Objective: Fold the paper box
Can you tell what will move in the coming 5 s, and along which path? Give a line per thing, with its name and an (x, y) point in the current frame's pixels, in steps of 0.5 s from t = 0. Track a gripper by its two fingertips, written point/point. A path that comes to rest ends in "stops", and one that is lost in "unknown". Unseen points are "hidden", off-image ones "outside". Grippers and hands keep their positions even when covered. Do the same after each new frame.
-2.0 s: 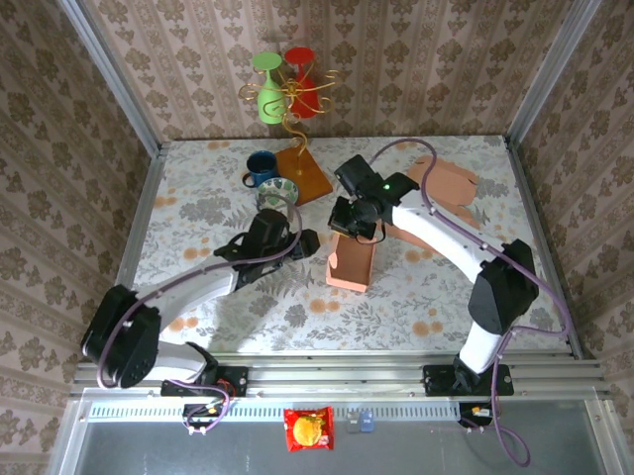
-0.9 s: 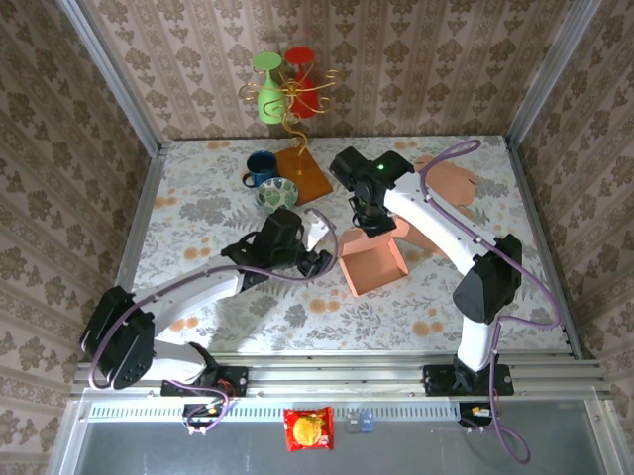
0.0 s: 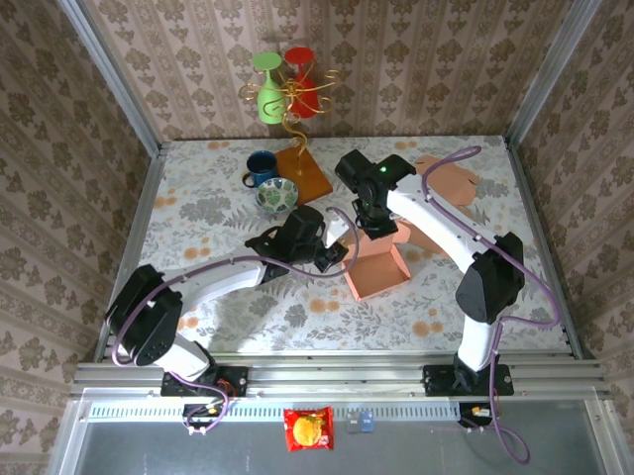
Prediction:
pink paper box: (376, 262) (369, 256) (356, 246) (340, 248) (327, 248) (325, 245) (323, 241) (325, 234) (331, 225) (333, 227) (333, 231)
robot's left gripper: (339, 241)/(345, 248) (340, 247)/(341, 248) (321, 234)/(321, 235) (297, 238)/(297, 239) (296, 235)/(296, 235) (295, 230)/(296, 230) (294, 226)/(294, 226) (297, 218)/(298, 219) (306, 203)/(310, 205) (308, 210)/(315, 212) (301, 221)/(317, 222)
robot's right gripper: (373, 228)/(374, 229) (371, 226)/(372, 227) (382, 200)/(402, 213) (374, 228)/(393, 226) (354, 216)/(368, 212) (351, 224)/(363, 220) (354, 221)/(358, 219) (356, 216)/(357, 215) (362, 206)/(363, 206) (363, 213)/(364, 213) (361, 217)/(362, 217)

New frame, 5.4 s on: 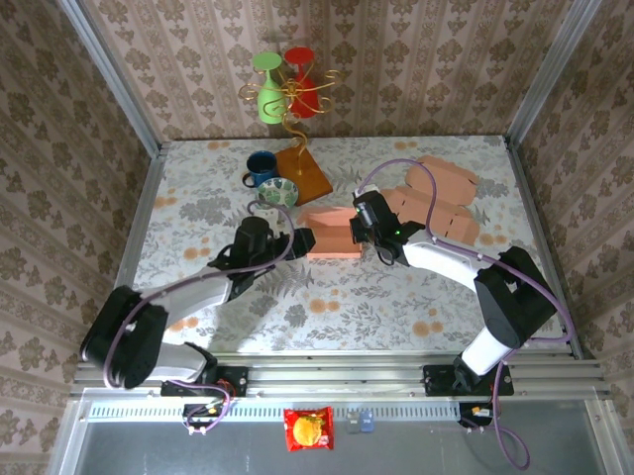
robot's left gripper: (296, 237)/(313, 234) (269, 196)/(281, 187) (295, 216)/(307, 207) (304, 220)/(315, 211) (307, 220)/(318, 210) (297, 223)/(310, 211) (298, 228)/(311, 216) (308, 228)/(317, 215) (307, 228)/(314, 218) (307, 233)/(313, 226) (308, 233)/(313, 228)
robot's right gripper: (362, 219)/(363, 218) (362, 219)/(363, 219) (362, 219)/(363, 219) (361, 219)/(362, 219) (358, 210)/(359, 210) (360, 215)/(361, 215) (359, 215)/(360, 215) (361, 214)/(362, 214) (361, 218)/(362, 218) (362, 227)/(363, 227) (361, 236)/(371, 235)

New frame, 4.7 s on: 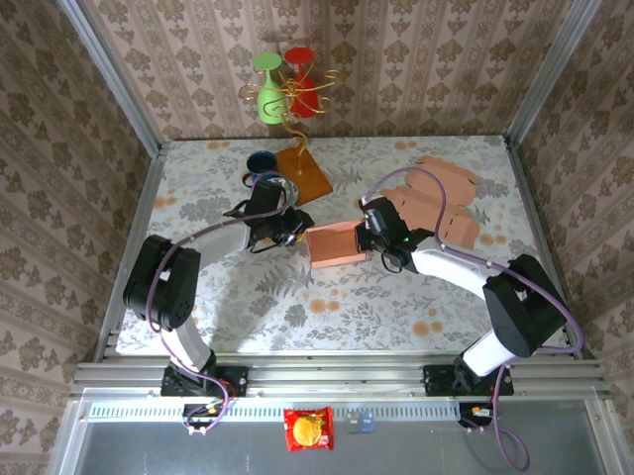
robot's left gripper: (307, 233)/(313, 227) (307, 234)/(313, 229) (307, 234)/(313, 230) (304, 239)/(312, 233) (303, 242)/(312, 235) (302, 246)/(312, 240) (307, 248)/(315, 243) (310, 247)/(315, 244) (311, 248)/(314, 246) (308, 247)/(311, 246) (307, 247)/(309, 245)
robot's right gripper: (361, 229)/(363, 229) (357, 237)/(376, 235) (354, 233)/(382, 235) (367, 203)/(389, 214) (360, 235)/(378, 241) (362, 245)/(376, 249) (361, 246)/(372, 250) (358, 245)/(377, 251) (356, 245)/(374, 253) (352, 243)/(370, 252) (345, 238)/(359, 247)

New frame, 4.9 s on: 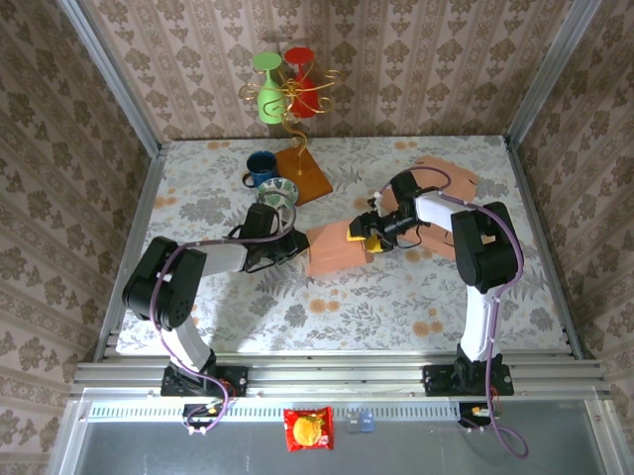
pink paper box: (337, 247) (335, 245) (340, 241) (342, 247) (345, 254) (352, 254) (360, 254) (357, 254) stops
robot's left gripper: (307, 247)/(309, 245) (304, 247)/(309, 244) (329, 252)/(342, 272) (320, 245)/(330, 271) (323, 248)/(331, 274) (329, 247)/(335, 269) (333, 244)/(339, 264) stops
robot's right gripper: (348, 239)/(362, 248) (341, 237)/(352, 245) (345, 230)/(352, 239) (350, 240)/(356, 253) (352, 251)/(357, 265) (357, 255)/(363, 274) (368, 247)/(375, 273) (402, 225)/(407, 252) (381, 240)/(387, 260) (370, 241)/(375, 257) (369, 245)/(372, 253)

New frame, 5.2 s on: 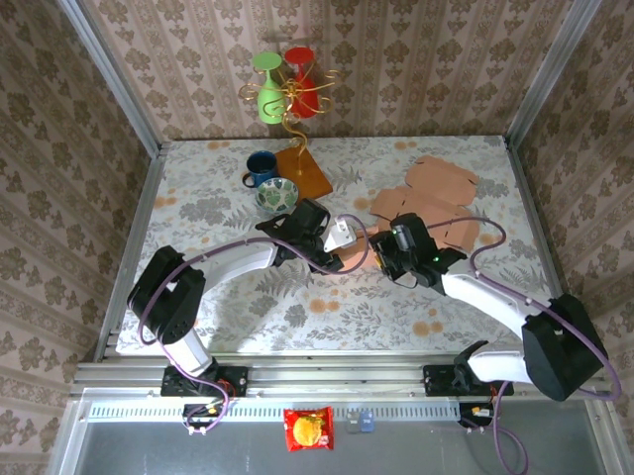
robot's left gripper: (333, 246)/(340, 263) (333, 248)/(339, 265) (333, 251)/(338, 268) (333, 249)/(338, 265) (333, 247)/(338, 263) (334, 245)/(339, 261) (333, 246)/(338, 260) (333, 246)/(337, 259) (331, 245)/(336, 259) (323, 236)/(334, 255) (300, 229)/(311, 236)
robot's right gripper: (372, 243)/(377, 256) (402, 217)/(413, 222) (380, 238)/(394, 235) (381, 235)/(388, 233) (379, 234)/(385, 231) (380, 232)/(382, 232) (380, 233)/(380, 232) stops

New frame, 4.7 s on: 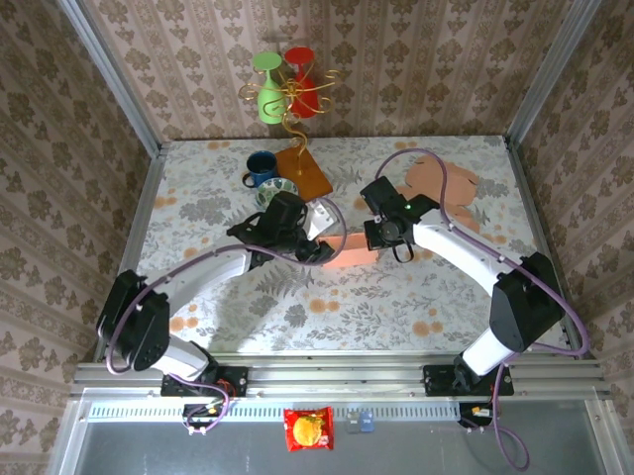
robot's left gripper: (318, 232)/(331, 249) (305, 230)/(315, 237) (313, 239)/(320, 244) (313, 240)/(317, 243) (316, 241)/(316, 241) (319, 238)/(319, 238) (321, 239)/(321, 239) (322, 240)/(322, 240) (321, 239)/(321, 239) (321, 243)/(321, 243) (324, 245)/(324, 245)
robot's right gripper: (380, 238)/(380, 237) (378, 237)/(379, 237) (378, 237)/(379, 237) (378, 237)/(379, 237) (378, 237)/(379, 237) (378, 237)/(379, 237) (380, 236)/(381, 236) (380, 236)/(381, 236) (379, 236)/(380, 236) (379, 236)/(380, 236) (376, 234)/(394, 242)

